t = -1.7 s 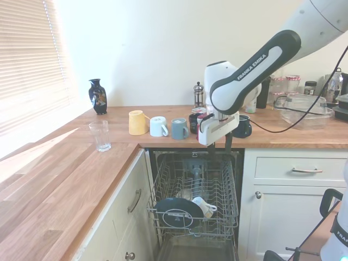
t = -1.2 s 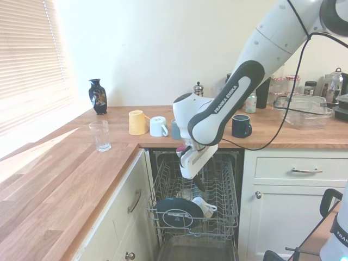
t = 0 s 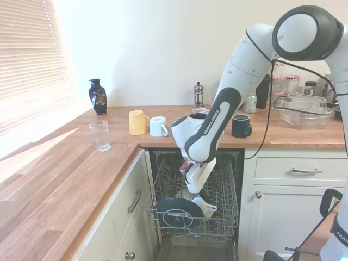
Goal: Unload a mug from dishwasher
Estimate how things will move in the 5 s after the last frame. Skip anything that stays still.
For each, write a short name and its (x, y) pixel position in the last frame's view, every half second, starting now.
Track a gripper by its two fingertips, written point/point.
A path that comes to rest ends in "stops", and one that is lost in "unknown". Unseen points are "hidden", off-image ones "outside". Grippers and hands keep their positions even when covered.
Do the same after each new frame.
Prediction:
gripper: (216, 190)/(209, 204) (212, 193)/(207, 206) (211, 199)/(206, 214) (215, 204)/(211, 218) (214, 206)/(210, 219) (213, 207)/(210, 221) (213, 209)/(211, 222) (213, 210)/(211, 222) (212, 212)/(211, 219) (211, 214)/(211, 216) (211, 214)/(211, 215)

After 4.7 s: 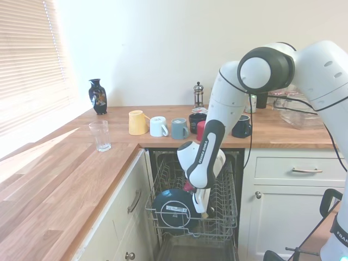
white patterned mug: (202, 209) (201, 206) (197, 191) (194, 176) (189, 161) (182, 146) (176, 135) (169, 131) (165, 132) (163, 133) (162, 134)
dark blue plate: (177, 212) (176, 209) (178, 208) (180, 206) stops
gripper: (211, 215)/(211, 215) (211, 212)/(210, 212) (208, 201)/(208, 201) (206, 181)/(206, 181) (201, 166)/(201, 167) (192, 151)/(191, 152) (188, 142)/(187, 142) (181, 141)/(181, 141) (175, 138)/(174, 138) (173, 141)/(173, 141) (173, 140)/(172, 141)

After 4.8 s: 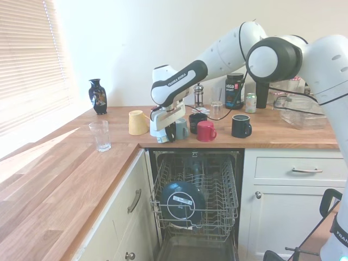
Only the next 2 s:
gripper: (173, 141)/(172, 141) (173, 141)/(173, 142) (174, 141)/(173, 141) (177, 140)/(175, 142) (181, 139)/(174, 144)

